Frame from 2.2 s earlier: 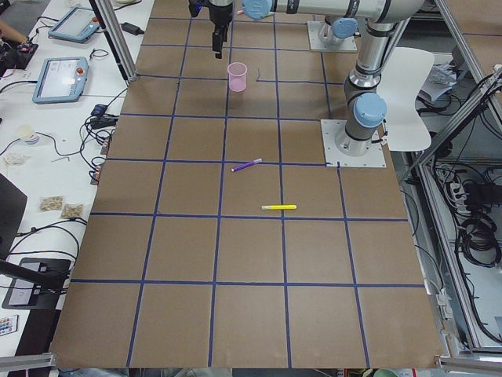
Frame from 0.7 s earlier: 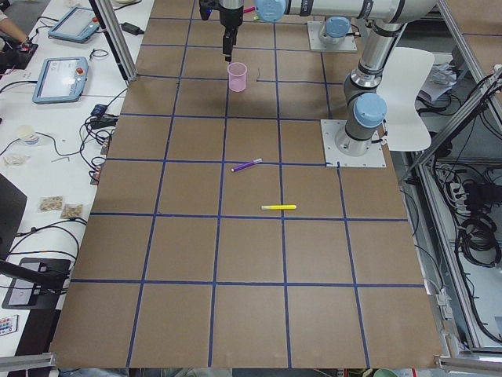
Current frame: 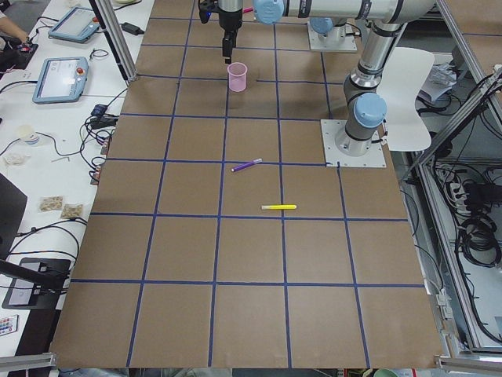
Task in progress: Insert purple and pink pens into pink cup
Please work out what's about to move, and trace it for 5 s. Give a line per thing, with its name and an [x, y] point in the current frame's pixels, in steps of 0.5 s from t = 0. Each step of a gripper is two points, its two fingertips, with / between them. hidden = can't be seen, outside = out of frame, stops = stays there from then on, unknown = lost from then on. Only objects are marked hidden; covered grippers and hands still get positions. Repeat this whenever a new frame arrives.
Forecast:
purple pen: [246, 165] [246, 165] [246, 165] [246, 165] [246, 165] [246, 165] [246, 165] [246, 165] [244, 164] [242, 163] [237, 150]
pink pen: [247, 10] [247, 10] [247, 10] [247, 10] [247, 10] [247, 10] [247, 10] [246, 10] [236, 6] [227, 3] [228, 14]
robot's left gripper: [229, 66]/[233, 50] [229, 109]/[228, 91] [232, 142]/[227, 124] [237, 156]/[233, 138] [238, 164]/[233, 146] [241, 171]/[235, 154] [242, 175]/[235, 158] [241, 175]/[235, 161] [239, 172]/[237, 166] [232, 166]/[231, 163] [227, 154]/[226, 151]
robot's right gripper: outside outside outside [258, 4]/outside [259, 7]/[252, 3] [258, 8]/[253, 6] [258, 10]/[254, 7] [257, 8]/[256, 7] outside outside [234, 1]/outside

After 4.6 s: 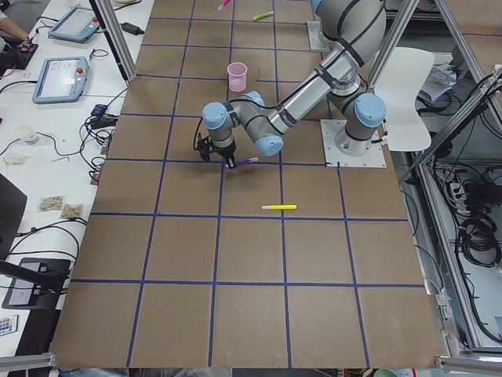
purple pen: [242, 163] [236, 149] [235, 138] [235, 134] [235, 131] [234, 128] [233, 124] [232, 119] [228, 89] [226, 64] [235, 57]
pink pen: [226, 2] [228, 15] [234, 31] [241, 47] hidden hidden hidden [239, 72] stops
robot's left gripper: [231, 165]/[230, 162] [226, 153]/[226, 150] [225, 141]/[224, 138] [225, 137]/[224, 133] [224, 134]/[224, 131] [224, 129]/[224, 126] [223, 127]/[223, 123] [222, 122]/[222, 119] [216, 93]/[216, 90] [217, 58]/[217, 56] [227, 53]/[227, 50]
robot's right gripper: outside [234, 2]/[232, 1] [241, 17]/[238, 16] [246, 33]/[243, 32] [250, 44]/[247, 44] [251, 48]/[247, 47] [251, 49]/[244, 48] [249, 37]/[231, 31] [236, 1]/outside outside outside

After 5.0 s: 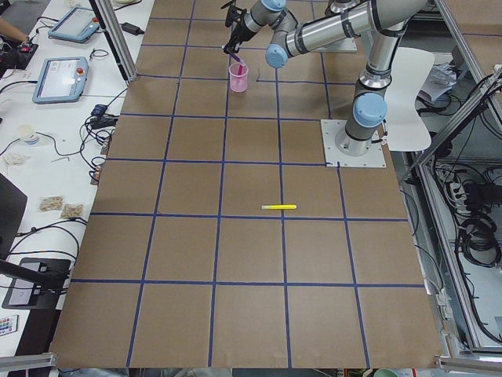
purple pen: [235, 57] [237, 58] [237, 62] [237, 67] [236, 73] stops
robot's left gripper: [226, 53]/[227, 50] [228, 50]/[229, 47] [229, 54]/[230, 51] [229, 59]/[229, 56] [227, 63]/[228, 58] [224, 65]/[226, 56] [209, 57]/[211, 47] [210, 59]/[211, 45] [223, 61]/[225, 46] [228, 61]/[230, 45] [229, 59]/[231, 43]

